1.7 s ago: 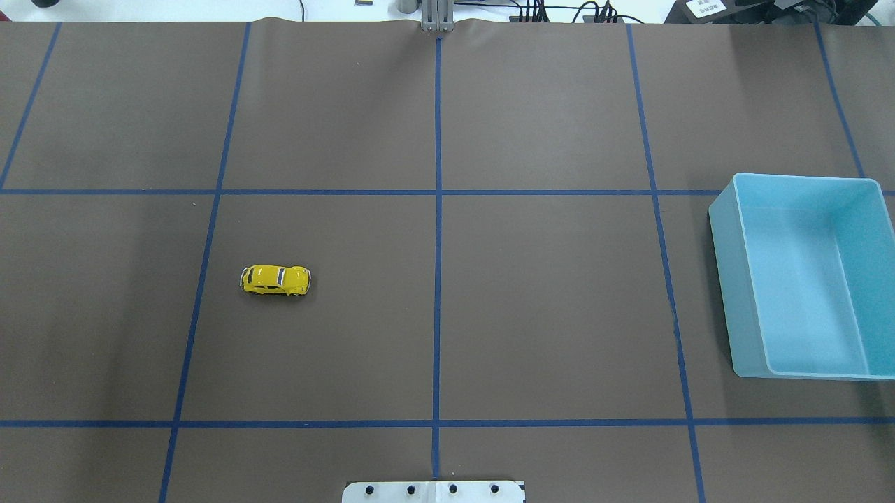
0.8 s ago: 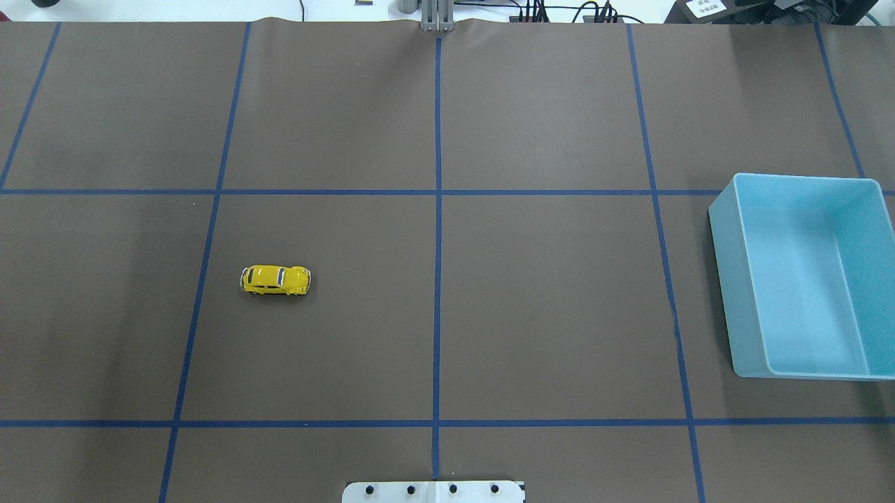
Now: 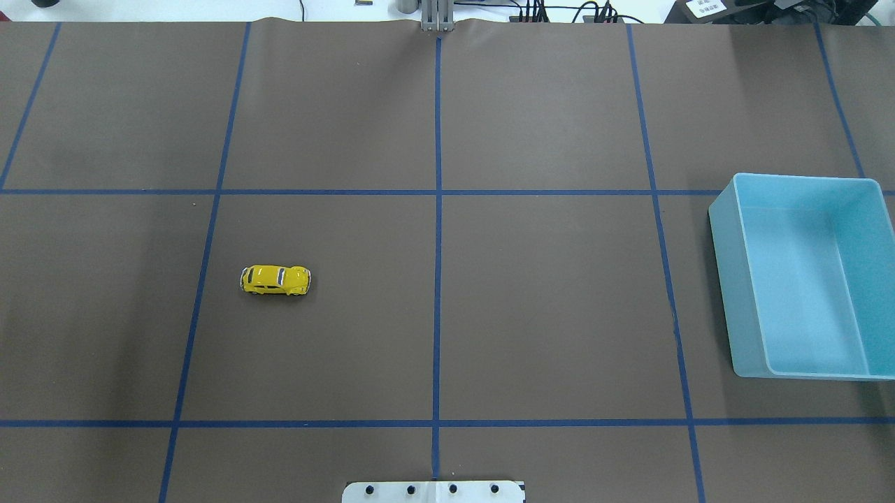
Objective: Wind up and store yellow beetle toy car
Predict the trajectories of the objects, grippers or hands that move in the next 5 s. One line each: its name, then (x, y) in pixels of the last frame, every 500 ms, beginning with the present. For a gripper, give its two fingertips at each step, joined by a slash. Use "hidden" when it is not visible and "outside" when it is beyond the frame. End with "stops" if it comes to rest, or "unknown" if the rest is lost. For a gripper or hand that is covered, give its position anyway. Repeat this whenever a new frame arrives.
robot's left gripper: outside outside outside (68, 199)/(100, 232) (130, 211)/(157, 252) (184, 226)/(203, 275) (224, 233)/(226, 287) (259, 254)/(256, 307) (283, 244)/(281, 294) (294, 251)/(292, 299) (295, 258)/(292, 307)

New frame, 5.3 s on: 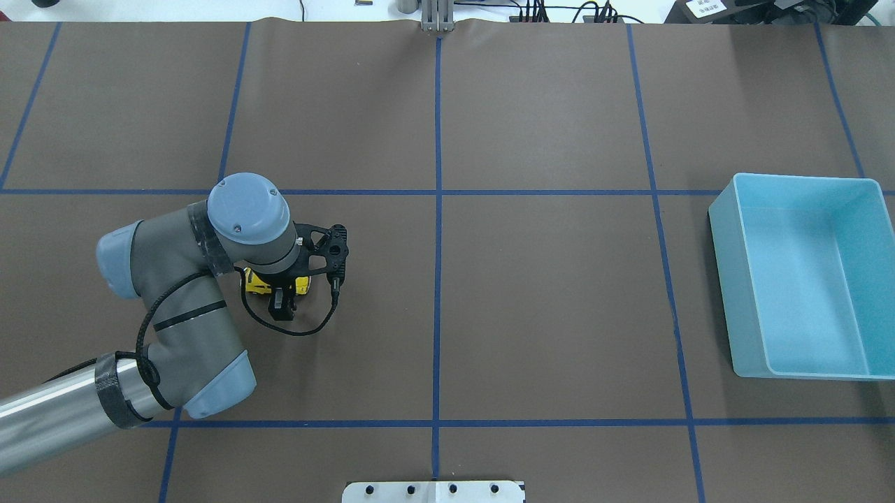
yellow beetle toy car: (275, 281) (276, 281) (278, 279) (280, 273) (282, 272) (276, 277) (269, 279) (261, 279) (252, 278) (247, 278) (241, 278)
robot's left gripper: (295, 260)/(290, 307) (295, 266)/(290, 303) (296, 269)/(292, 296) (297, 261)/(294, 289) (303, 258)/(299, 286) (293, 263)/(289, 290) (288, 267)/(284, 293) (281, 269)/(277, 295) (272, 268)/(269, 294) (267, 268)/(264, 294) (262, 267)/(258, 293)

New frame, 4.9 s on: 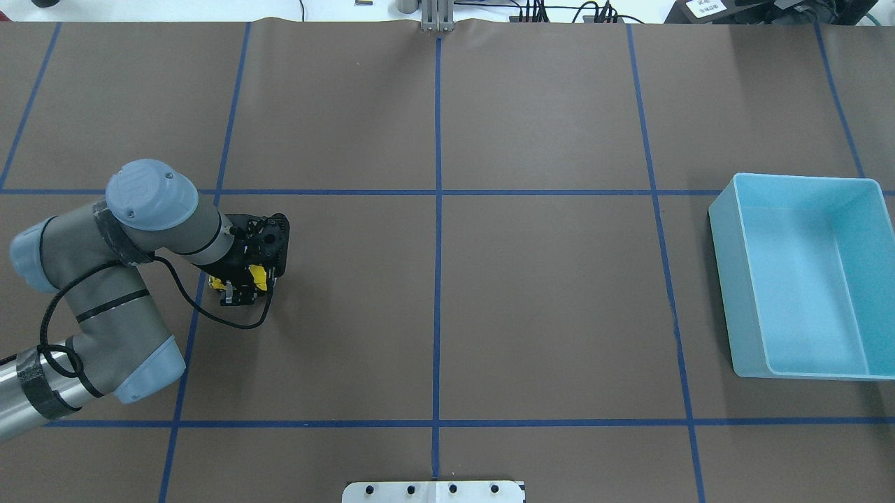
yellow beetle toy car: (242, 278) (238, 278) (233, 278) (228, 277) (225, 277) (221, 277) (215, 277) (209, 277) (203, 278) (270, 280) (376, 282)
robot's left gripper: (263, 267)/(260, 293) (259, 267)/(256, 294) (254, 267)/(250, 293) (247, 266)/(244, 292) (244, 266)/(241, 292) (241, 266)/(237, 292) (235, 266)/(231, 292) (228, 267)/(224, 293) (225, 266)/(220, 292) (213, 252)/(207, 290) (205, 236)/(198, 284)

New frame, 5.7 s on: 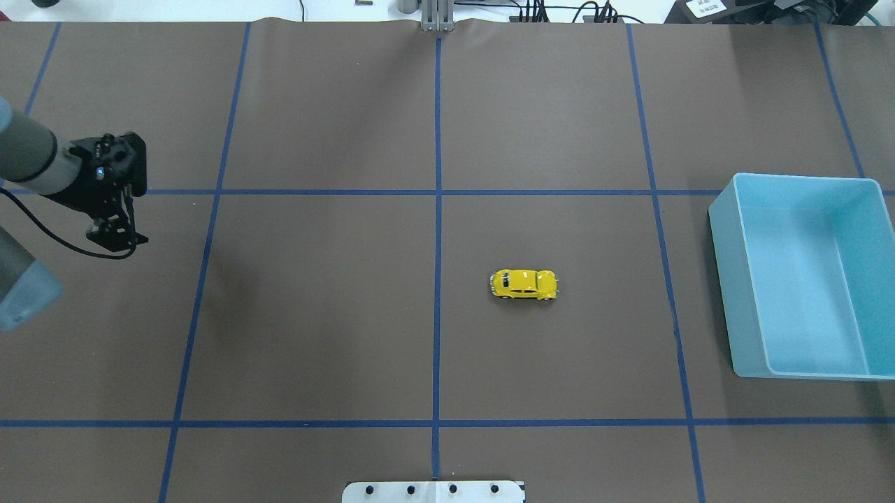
yellow beetle toy car: (524, 285) (555, 286) (585, 286) stops
robot's left gripper: (143, 193)/(145, 241) (10, 151)/(36, 190) outside outside outside outside stops
robot's right gripper: outside outside outside outside (755, 161)/(798, 140) (639, 216)/(672, 180) (596, 265)/(618, 222) (582, 302)/(599, 257) (586, 315)/(599, 267) (585, 318)/(593, 269) (590, 307)/(598, 258)

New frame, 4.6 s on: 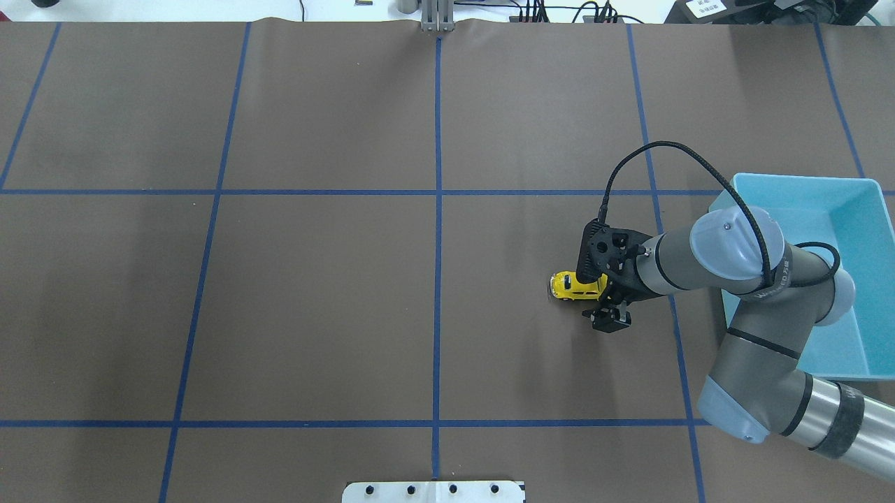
yellow beetle toy car: (585, 286) (585, 286) (585, 286) (585, 284) (592, 265) (603, 239) (677, 229) (777, 224) (821, 249) (821, 259) (811, 266)
robot's right gripper: (586, 316)/(594, 267) (589, 305)/(596, 257) (579, 302)/(587, 254) (574, 300)/(581, 261) (570, 289)/(575, 266) (586, 254)/(592, 231) (660, 236)/(666, 212) (763, 237)/(763, 210) (820, 266)/(817, 240) (811, 268)/(807, 243) (802, 277)/(797, 252)

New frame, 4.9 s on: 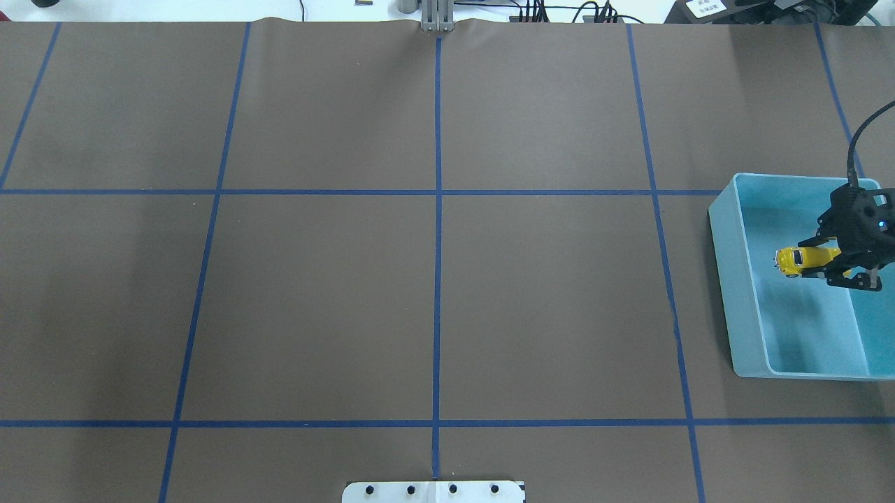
yellow beetle toy car: (812, 263) (806, 274) (799, 280) (787, 281) stops
robot's right gripper: (803, 273)/(799, 248) (797, 285)/(793, 261) (794, 290)/(789, 267) (798, 302)/(789, 255) (794, 284)/(789, 233) (815, 239)/(832, 192) outside outside outside outside outside

